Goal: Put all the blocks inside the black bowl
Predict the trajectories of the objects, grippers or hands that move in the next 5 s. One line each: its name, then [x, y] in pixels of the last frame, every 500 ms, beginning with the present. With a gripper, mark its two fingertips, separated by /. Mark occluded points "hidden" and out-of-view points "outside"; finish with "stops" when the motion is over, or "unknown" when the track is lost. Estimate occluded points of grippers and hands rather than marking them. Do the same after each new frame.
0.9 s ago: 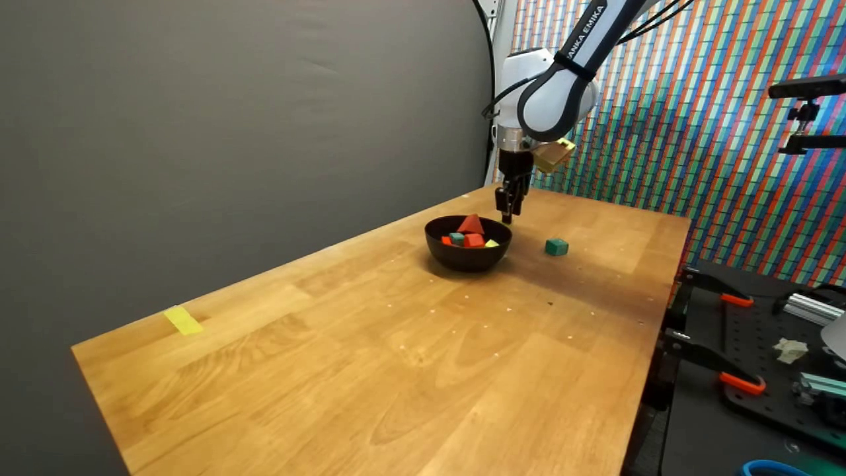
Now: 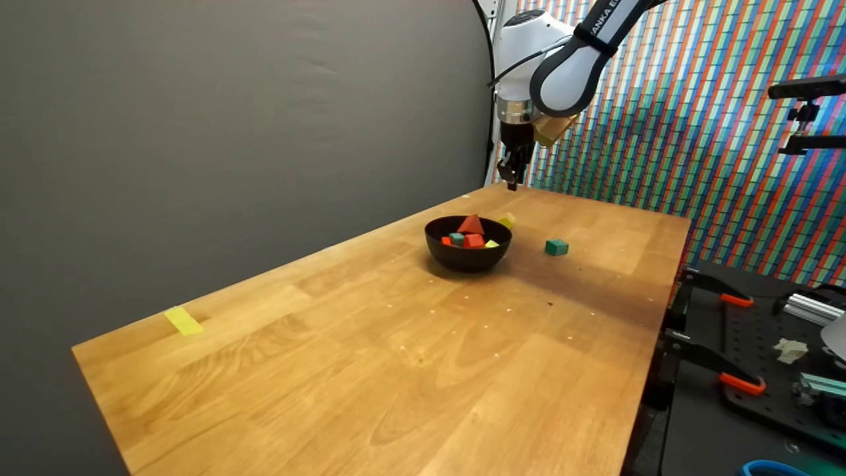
yellow block: [508, 221] [508, 221] [508, 221] [507, 220] [501, 200] [488, 199] [480, 226] [486, 237] stops
gripper: [518, 183]/[512, 190] [520, 198]/[505, 215] [519, 209]/[504, 223] [510, 224]/[503, 229] [504, 201]/[496, 208] [489, 197]/[481, 206] [478, 222]/[464, 236] [494, 200]/[470, 217] [571, 211]/[539, 225] [595, 235]/[554, 238] [588, 237]/[551, 242]

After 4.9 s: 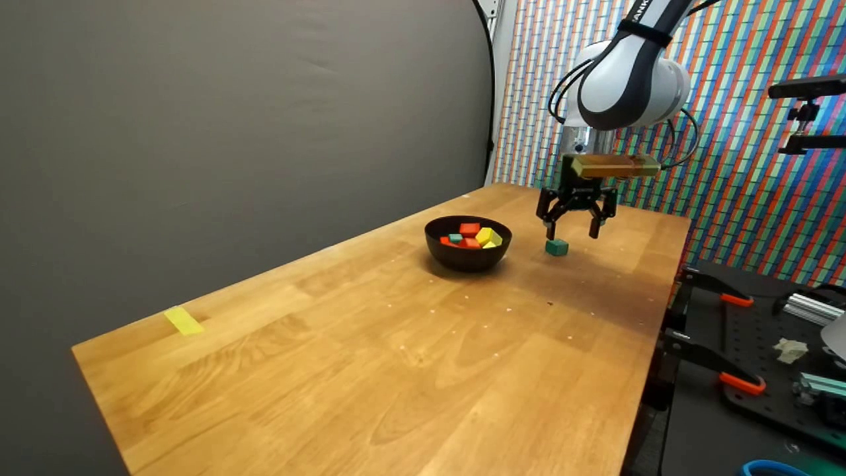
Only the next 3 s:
green cube: [556, 247] [556, 247] [550, 235] [539, 217] [529, 199] [486, 171] [466, 213]
gripper: [591, 238]/[551, 240] [575, 231]/[544, 242] [573, 242]/[545, 250] [563, 249]/[551, 253] [539, 211]/[525, 212] [490, 173]/[474, 174] [472, 219]/[456, 223]

